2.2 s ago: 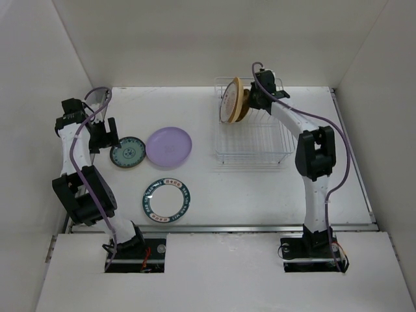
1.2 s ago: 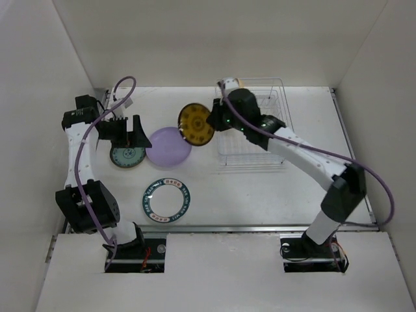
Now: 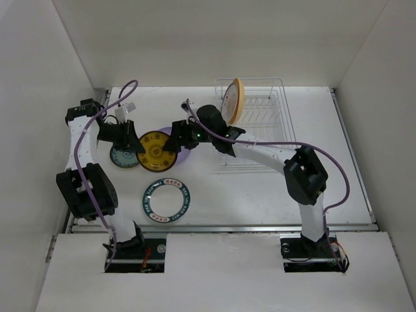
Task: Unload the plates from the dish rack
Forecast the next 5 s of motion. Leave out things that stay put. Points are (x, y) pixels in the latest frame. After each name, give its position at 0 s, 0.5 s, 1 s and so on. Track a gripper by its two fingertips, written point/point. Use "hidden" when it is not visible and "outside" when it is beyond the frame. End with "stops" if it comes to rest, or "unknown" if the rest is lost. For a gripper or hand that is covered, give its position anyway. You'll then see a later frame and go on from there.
small yellow patterned plate with dark rim: (157, 151) (131, 149) (126, 152) stops
robot's left gripper: (144, 151)/(145, 151) (112, 151)/(113, 150) (108, 159)/(120, 149) (103, 163)/(119, 152) (101, 160)/(118, 149) (102, 159)/(119, 148) (101, 158)/(118, 147) (100, 158)/(119, 148) (102, 157)/(120, 147) stops
robot's right gripper: (163, 148)/(176, 144) (183, 132)/(202, 130) (195, 132)/(216, 130) (236, 80)/(259, 87) (243, 82)/(258, 84) (248, 87)/(260, 88) (245, 71)/(260, 73) (238, 89)/(250, 89) (239, 95)/(251, 95) (240, 88)/(257, 90) (242, 90)/(257, 92)

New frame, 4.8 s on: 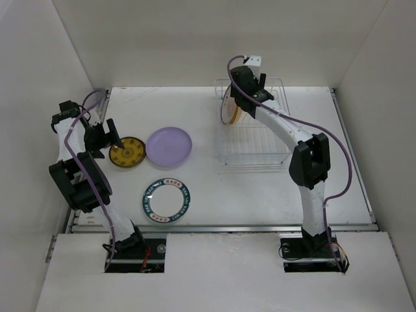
plain tan plate: (235, 101) (237, 100) (240, 86) (195, 90) (168, 138) (168, 149) stops
white plate with orange sunburst: (229, 103) (229, 103) (232, 102) hidden (232, 102) (232, 102) (232, 102) (232, 102) (236, 97) (240, 85) (185, 163)
robot's left gripper: (105, 156)/(124, 147) (105, 156)/(124, 147) (106, 155)/(125, 146) (105, 153)/(124, 144) (105, 154)/(124, 145) (105, 154)/(124, 145) (106, 154)/(124, 145) (105, 154)/(124, 146) (101, 153)/(121, 144) (97, 146)/(118, 138) (97, 145)/(118, 137)
robot's right gripper: (241, 88)/(258, 90) (248, 94)/(250, 95) (269, 79)/(270, 79) (205, 79)/(206, 79) (183, 135)/(184, 134) (180, 140)/(199, 136) (227, 69)/(250, 74) (235, 97)/(245, 98) (247, 94)/(247, 94) (263, 69)/(263, 69) (190, 159)/(190, 159)

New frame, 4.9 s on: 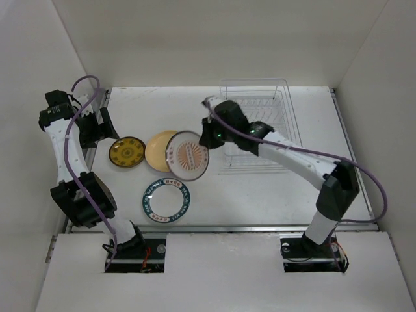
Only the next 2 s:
white plate with orange sunburst: (187, 155) (171, 199) (166, 200) stops
robot's left gripper: (97, 145)/(118, 137) (97, 147)/(119, 139) (89, 151)/(115, 144) (43, 171)/(77, 158) (55, 181)/(91, 167)
robot's right gripper: (200, 142)/(200, 142) (174, 184)/(186, 178) (193, 168)/(214, 162) (275, 165)/(291, 172) (311, 186)/(316, 192)

